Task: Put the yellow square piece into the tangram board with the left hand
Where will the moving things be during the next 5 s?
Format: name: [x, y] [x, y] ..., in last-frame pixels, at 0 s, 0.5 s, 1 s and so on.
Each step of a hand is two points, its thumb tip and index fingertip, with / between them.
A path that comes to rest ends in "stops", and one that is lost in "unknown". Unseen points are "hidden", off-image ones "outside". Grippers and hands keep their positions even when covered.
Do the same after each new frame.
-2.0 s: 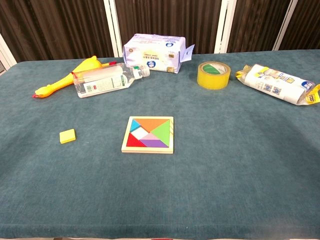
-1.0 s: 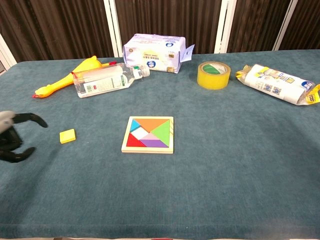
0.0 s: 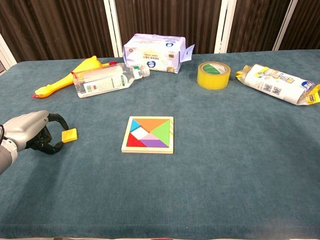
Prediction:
yellow square piece: [70, 136] [70, 135] [73, 130] [109, 128] [149, 122] [151, 125] [137, 122] [141, 125] [141, 128] stops
left robot hand: [62, 143]/[67, 129] [67, 143]/[72, 128] [70, 137]/[75, 124] [105, 136]/[111, 122] [143, 129]/[153, 115] [145, 131]/[158, 119] [130, 127]/[143, 116] [134, 129]/[147, 119] [134, 132]/[147, 122] [132, 131]/[146, 123] [132, 133]/[145, 125]

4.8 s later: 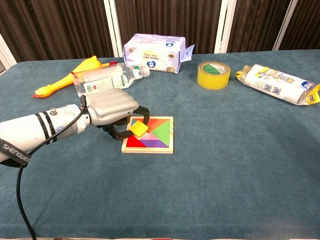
yellow square piece: [139, 128] [139, 131] [139, 132] [140, 132] [140, 133] [140, 133] [140, 133] [140, 133] [140, 133] [139, 134] [138, 135]
left robot hand: [131, 133]/[145, 124] [132, 134]/[146, 127] [132, 135]/[146, 128] [133, 136]/[148, 128] [134, 132]/[150, 122] [131, 134]/[150, 121] [132, 136]/[150, 123] [134, 137]/[149, 126] [133, 138]/[147, 129] stops

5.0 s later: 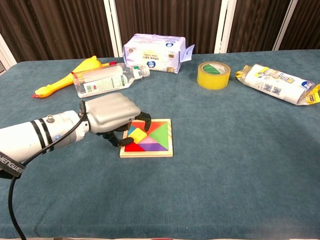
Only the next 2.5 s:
left robot hand: [133, 140]/[146, 130] [130, 141]/[144, 131] [131, 142]/[145, 132] [129, 142]/[143, 133] [128, 142]/[142, 132] [105, 131]/[122, 113]

